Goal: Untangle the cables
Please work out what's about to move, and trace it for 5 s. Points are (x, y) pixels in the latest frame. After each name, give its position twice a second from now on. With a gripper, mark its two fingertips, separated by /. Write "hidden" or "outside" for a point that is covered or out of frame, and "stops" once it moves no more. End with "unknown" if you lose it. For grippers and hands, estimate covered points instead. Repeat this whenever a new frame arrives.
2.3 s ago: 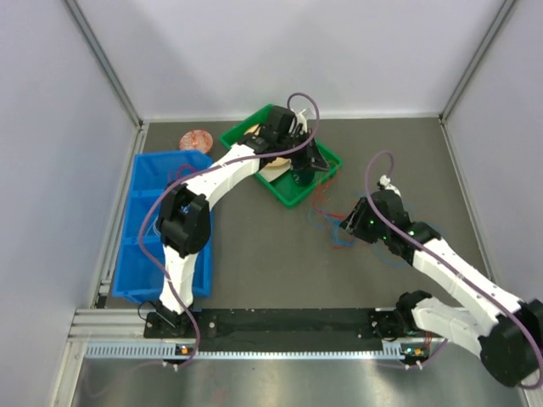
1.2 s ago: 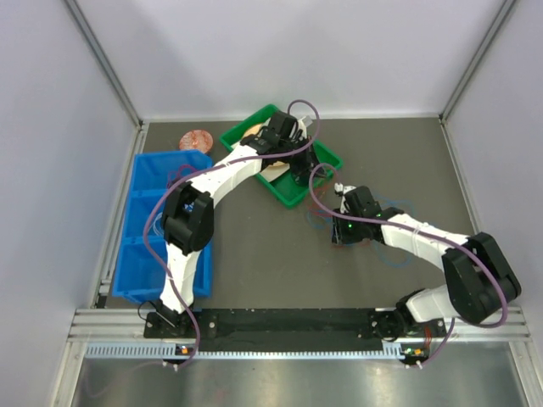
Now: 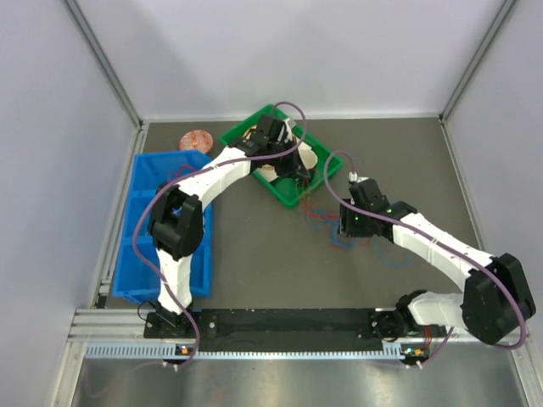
red cable: (322, 212) (321, 212) (318, 211) (316, 210) (301, 194) (267, 168) (210, 151) (186, 146) (187, 132) (195, 106) (180, 89)
blue cable: (334, 230) (334, 230) (333, 228) (335, 228) (342, 231) (350, 235) (364, 237) (371, 237) (371, 237) (370, 237) (365, 229)
robot's left gripper: (308, 176)/(308, 176) (305, 174)/(305, 174) (306, 177)/(306, 177) (303, 181)/(303, 181) (265, 151)/(265, 151) (208, 111)/(208, 111) (161, 81)/(161, 81) (157, 89)/(157, 89) (142, 71)/(142, 71) (151, 33)/(151, 33) (138, 13)/(138, 13)
robot's right gripper: (339, 231)/(351, 231) (336, 236)/(346, 235) (330, 242)/(340, 240) (333, 235)/(333, 235) (352, 232)/(352, 232) (367, 244)/(367, 244) (379, 248)/(379, 248) (381, 241)/(381, 241) (378, 239)/(378, 239) (374, 239)/(374, 239) (366, 225)/(366, 225)

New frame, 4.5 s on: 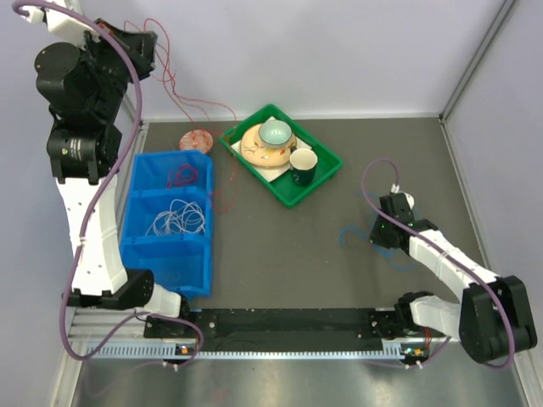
red cable: (195, 106) (180, 89) (172, 98) (168, 108) (163, 103) (170, 97) (193, 88) (189, 84) (185, 82) (180, 82) (167, 88)
blue cable: (370, 237) (365, 229) (362, 228) stops
robot's left gripper: (151, 33)/(151, 33) (138, 13)/(138, 13) (123, 20)/(123, 20) (107, 19)/(107, 19) (96, 8)/(96, 8) (124, 6)/(124, 6) (156, 16)/(156, 16) outside outside outside outside
robot's right gripper: (374, 239)/(374, 239) (366, 225)/(366, 225) (361, 225)/(361, 225) (360, 225)/(360, 225) (359, 224)/(359, 224) stops

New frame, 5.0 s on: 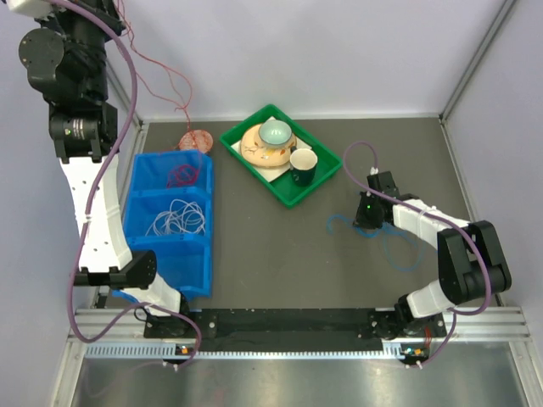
red cable: (166, 88) (170, 110) (168, 137) (172, 158) (178, 171) stops
blue cable: (358, 228) (358, 228) (358, 229) (358, 229) (358, 230) (359, 231) (360, 230) (361, 228) (358, 229) (354, 232) (314, 235)
robot's left gripper: outside (119, 23)/(119, 23) (128, 71)/(128, 71) (146, 113)/(146, 113) (159, 141)/(159, 141) (170, 165)/(180, 159) (165, 141)/(189, 131) (233, 163)/(257, 163) (271, 198)/(294, 201) (266, 203)/(290, 206) (258, 197)/(283, 200)
robot's right gripper: (355, 224)/(355, 224) (355, 224)/(355, 224) (355, 226)/(355, 226) (355, 227)/(355, 227) (355, 228)/(355, 228) (356, 230)/(356, 230) (356, 227)/(356, 227) (363, 221)/(363, 221) (387, 218)/(414, 234) (369, 220)/(386, 229) (317, 222)/(320, 223)

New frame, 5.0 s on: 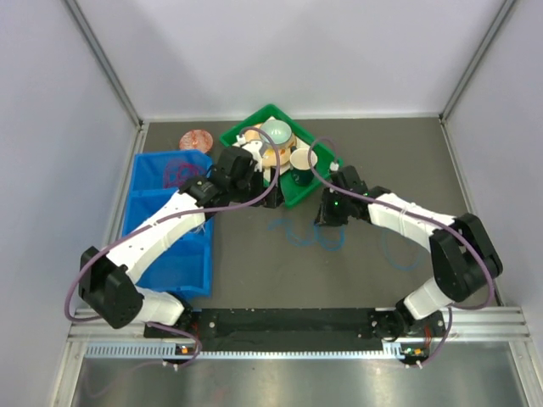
blue cable: (313, 235) (312, 234) (311, 234) (311, 234) (311, 234) (311, 234) (311, 234) (311, 234) (313, 234) (320, 233) (330, 228)
blue cable: (400, 233) (398, 231) (395, 229) (390, 228) (378, 229) (374, 232) (363, 232) stops
robot's left gripper: (258, 197)/(283, 200) (263, 206)/(287, 210) (266, 215)/(289, 219) (264, 216)/(287, 220) (261, 213)/(285, 217) (262, 214)/(286, 217) (258, 211)/(283, 214) (258, 214)/(281, 215) (287, 224)/(314, 227) (311, 225)/(338, 228) (318, 219)/(341, 222)
robot's right gripper: (317, 222)/(320, 223) (391, 206)/(415, 221) (395, 223)/(413, 240) (382, 222)/(382, 222) (372, 223)/(372, 224) (368, 240)/(385, 250) (351, 222)/(351, 222) (317, 223)/(334, 225) (361, 207)/(386, 221) (367, 209)/(391, 224) (366, 210)/(389, 225)

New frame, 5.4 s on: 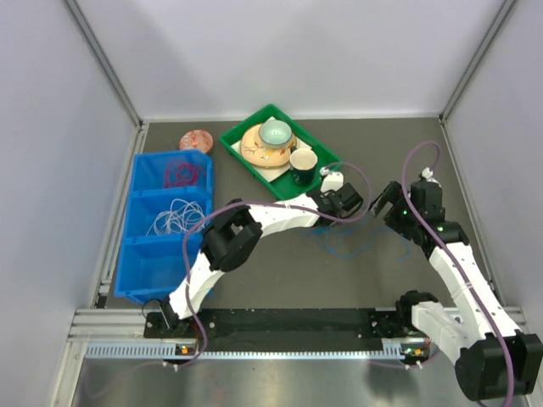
blue cable: (334, 224) (290, 202) (219, 164) (147, 156) (125, 168) (128, 181) (120, 203) (131, 220) (141, 230) (156, 242) (164, 251)
blue cable: (361, 235) (319, 219) (259, 188) (181, 194) (135, 214) (165, 220) (140, 228) (157, 245) (161, 249) (171, 252) (176, 258)
robot's left gripper: (325, 219)/(325, 219) (286, 172)/(286, 172) (223, 145)/(223, 145) (138, 135)/(138, 135) (116, 139)/(116, 139) (114, 161)/(114, 161) (110, 180)/(110, 180) (114, 196)/(114, 196) (125, 201)/(125, 201) (148, 211)/(148, 211) (154, 225)/(154, 225)
robot's right gripper: (369, 207)/(391, 223) (370, 207)/(392, 223) (366, 209)/(388, 224) (362, 208)/(383, 223) (360, 207)/(381, 222) (359, 207)/(380, 222) (357, 208)/(378, 223) (356, 209)/(377, 224) (355, 210)/(375, 224) stops

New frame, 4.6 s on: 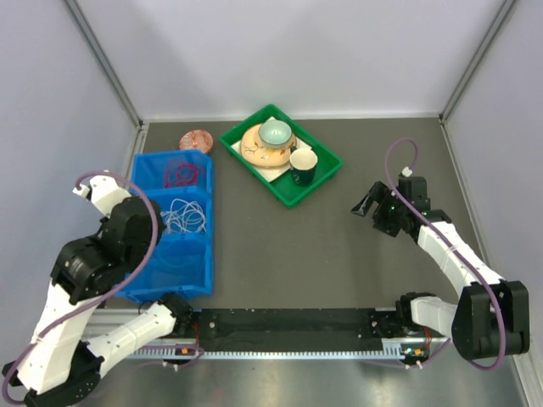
blue cable: (158, 244) (165, 253) (169, 261) (174, 264) stops
blue cable: (172, 253) (176, 259) (178, 265) stops
robot's left gripper: (151, 213)/(151, 213) (153, 226)/(153, 226) (140, 232)/(152, 221) (158, 227)/(169, 221) (148, 239)/(164, 228) (153, 237)/(164, 229) (159, 239)/(164, 236) (148, 222)/(148, 222) (137, 229)/(137, 229) (132, 232)/(132, 232) (144, 245)/(144, 245)
robot's right gripper: (353, 210)/(373, 224) (353, 213)/(373, 227) (353, 214)/(373, 227) (352, 214)/(372, 227) (350, 215)/(370, 228) (348, 217)/(368, 230) (347, 217)/(367, 230) stops

